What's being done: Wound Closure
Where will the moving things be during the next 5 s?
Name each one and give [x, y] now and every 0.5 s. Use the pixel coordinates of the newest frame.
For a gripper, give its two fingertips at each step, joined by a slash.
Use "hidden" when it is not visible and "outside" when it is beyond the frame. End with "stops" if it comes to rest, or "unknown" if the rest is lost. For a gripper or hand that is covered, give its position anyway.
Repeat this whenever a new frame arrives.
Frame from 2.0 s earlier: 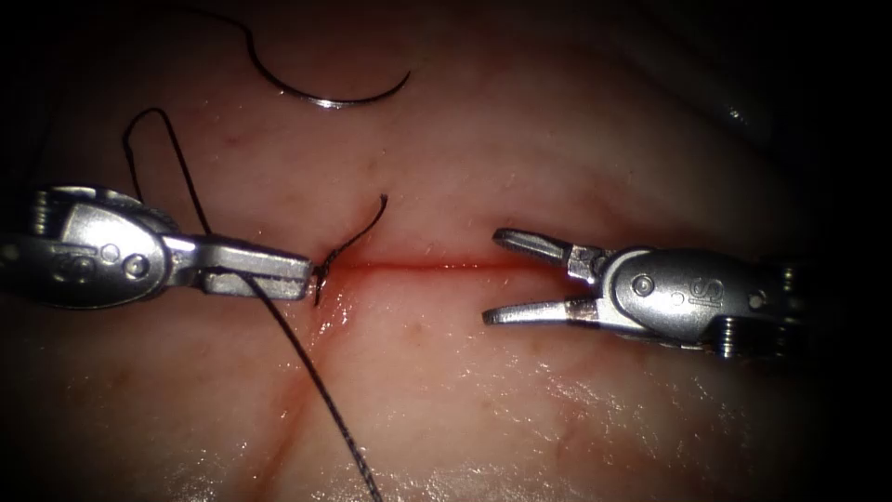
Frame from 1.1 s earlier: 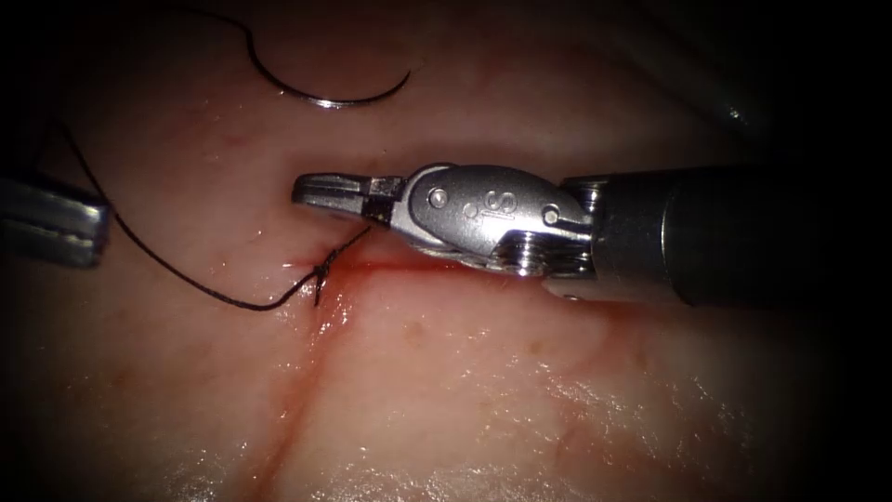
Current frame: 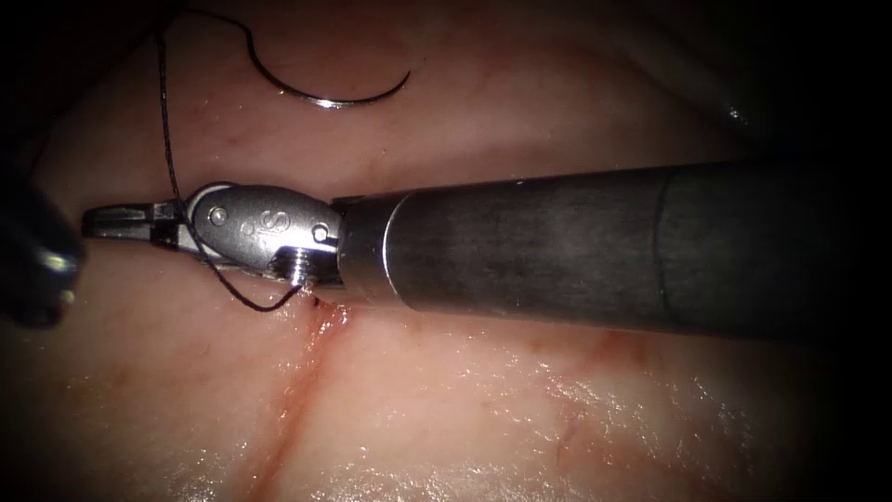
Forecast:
black suture thread: [173, 181] [151, 181] [188, 142] [188, 167] [258, 195] [318, 230] [315, 253] [311, 276] [318, 293] [330, 292] [307, 269]
left gripper: [75, 290]/[56, 318] [146, 283]/[127, 312] [81, 247]/[65, 280] [156, 269]/[145, 296] [240, 353]/[229, 376] [326, 492]/[314, 500] [298, 496]/[285, 500] [270, 500]/[257, 500] [252, 500]/[238, 500] [256, 494]/[240, 500] [245, 401]/[228, 429]
right gripper: [85, 216]/[84, 231] [86, 216]/[85, 233] [120, 208]/[118, 226] [177, 195]/[174, 216] [249, 119]/[240, 138] [334, 28]/[269, 113] [365, 88]/[298, 155] [396, 149]/[328, 198] [423, 194]/[358, 225] [396, 194]/[344, 214] [351, 205]/[332, 217]

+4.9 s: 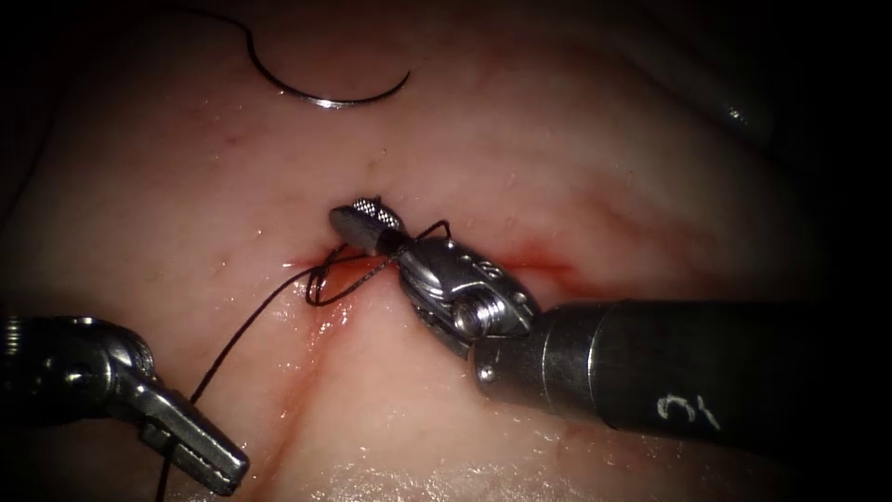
black suture thread: [311, 276] [293, 238] [321, 225] [379, 229] [407, 224] [426, 223] [450, 223] [467, 223] [460, 223] [455, 224] [456, 231]
left gripper: [247, 464]/[229, 492] [236, 150]/[228, 174] outside outside outside outside outside outside outside outside outside
right gripper: [351, 202]/[332, 215] [348, 214]/[335, 226] [341, 236]/[330, 248] [330, 264]/[321, 278] [311, 279]/[304, 293] [307, 290]/[299, 305] [301, 300]/[294, 315] [295, 289]/[287, 304] [287, 290]/[279, 305] [282, 299]/[270, 322] [284, 333]/[256, 392]

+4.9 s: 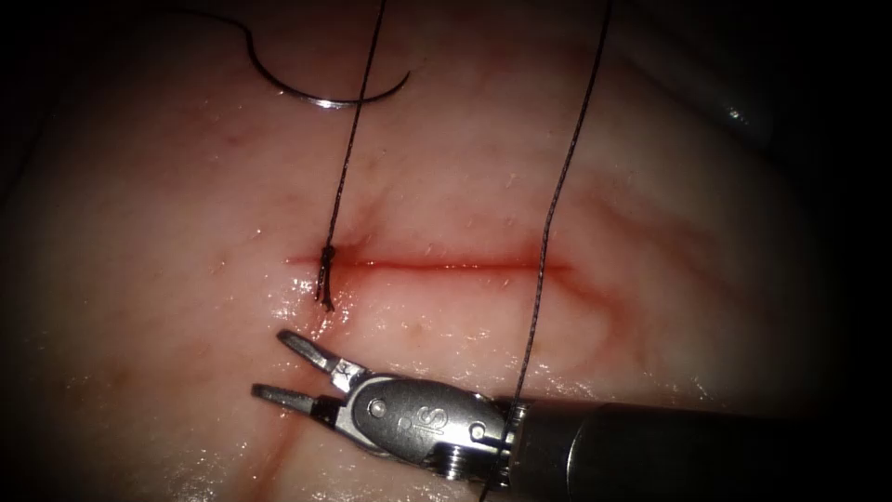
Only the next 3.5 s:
black suture thread: [457, 230] [451, 232] [446, 234] [449, 234] [467, 232] [484, 230] stops
right gripper: [279, 333]/[252, 390] [307, 329]/[270, 400] [335, 315]/[289, 395] [367, 261]/[315, 333] [370, 252]/[319, 322] [373, 243]/[324, 310] [379, 223]/[328, 289] [382, 212]/[329, 276]

